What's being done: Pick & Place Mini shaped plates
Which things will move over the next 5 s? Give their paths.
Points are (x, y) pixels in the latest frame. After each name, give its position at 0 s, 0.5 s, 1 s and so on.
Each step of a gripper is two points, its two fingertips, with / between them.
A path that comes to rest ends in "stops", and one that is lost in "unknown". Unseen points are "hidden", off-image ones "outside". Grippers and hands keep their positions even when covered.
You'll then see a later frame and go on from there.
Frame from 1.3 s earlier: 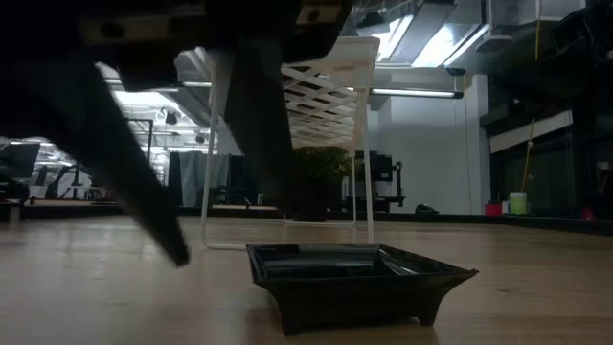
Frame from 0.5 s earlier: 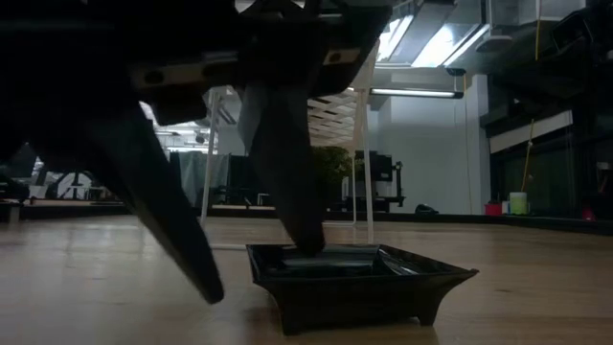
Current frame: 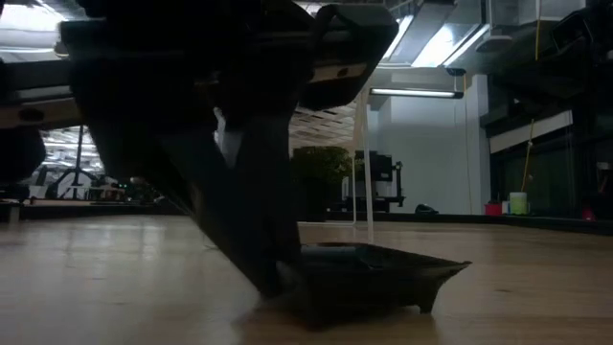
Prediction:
black square mini plate: (354, 281) (332, 191) (309, 101) (291, 29) hidden hidden hidden hidden (283, 4) (278, 11) (275, 16)
robot's left gripper: (270, 276)/(258, 281) (275, 248)/(273, 248) (260, 170)/(259, 170) outside outside outside outside outside outside (287, 9)/(287, 9) (297, 35)/(297, 35)

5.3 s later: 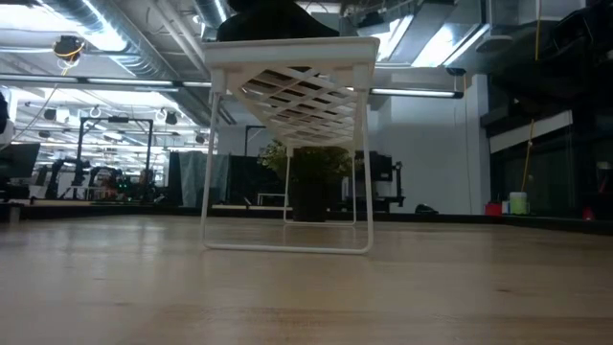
robot's left gripper: (294, 37)/(294, 37) (287, 69)/(286, 69) (290, 70)/(288, 70) (289, 57)/(283, 60) (233, 5)/(223, 1) (180, 18)/(167, 9) (157, 46)/(144, 38) (152, 55)/(141, 47) (137, 66)/(125, 60) stops

